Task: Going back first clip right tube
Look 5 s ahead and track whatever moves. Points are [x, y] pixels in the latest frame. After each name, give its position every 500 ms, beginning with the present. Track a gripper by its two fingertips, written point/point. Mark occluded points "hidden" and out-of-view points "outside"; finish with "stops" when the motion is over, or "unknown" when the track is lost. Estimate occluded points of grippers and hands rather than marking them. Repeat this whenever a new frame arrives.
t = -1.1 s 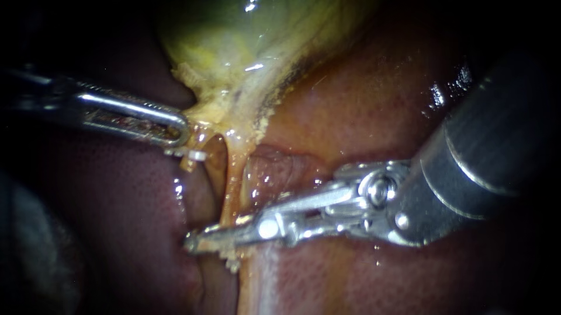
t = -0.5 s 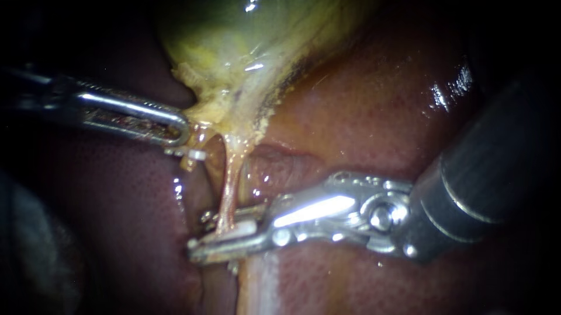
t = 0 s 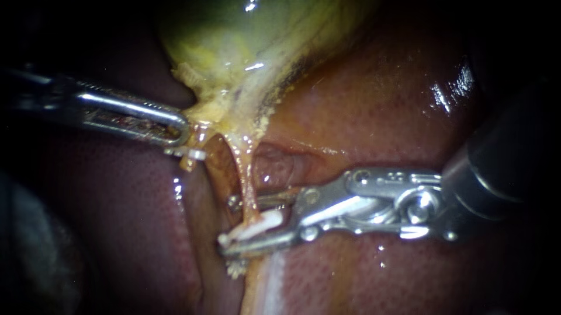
white surgical clip: [252, 227] [284, 223] [304, 215] [264, 224] [242, 241] [240, 249] [231, 252] [223, 258] [227, 256] [241, 244] [259, 228]
thin tan tissue tube: [251, 220] [273, 219] [287, 218] [259, 221] [242, 226] [240, 229] [235, 231] [229, 234] [232, 233] [243, 228] [256, 223]
right gripper: [229, 202]/[220, 252] [267, 192]/[261, 254] [290, 183]/[285, 246] [247, 194]/[239, 252] [222, 213]/[217, 270] [219, 223]/[216, 281] [208, 226]/[206, 284] [197, 236]/[199, 293] [200, 235]/[205, 291] [211, 223]/[216, 280] [225, 211]/[227, 270]

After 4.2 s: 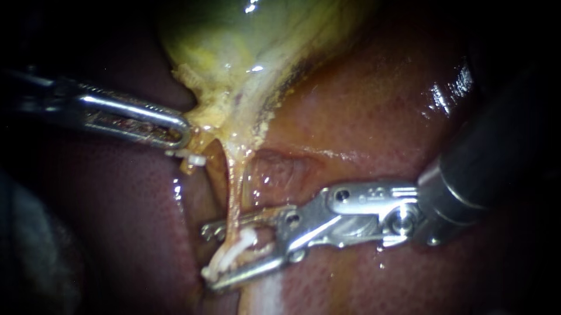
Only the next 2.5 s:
white surgical clip: [231, 253] [248, 238] [266, 222] [273, 216] [267, 229] [255, 232]
thin tan tissue tube: [235, 231] [248, 226] [262, 221] [266, 219] [256, 222] [253, 222]
right gripper: [202, 231]/[209, 286] [217, 218]/[220, 276] [231, 206]/[232, 266] [255, 190]/[254, 252] [279, 184]/[281, 247] [316, 163]/[320, 229]

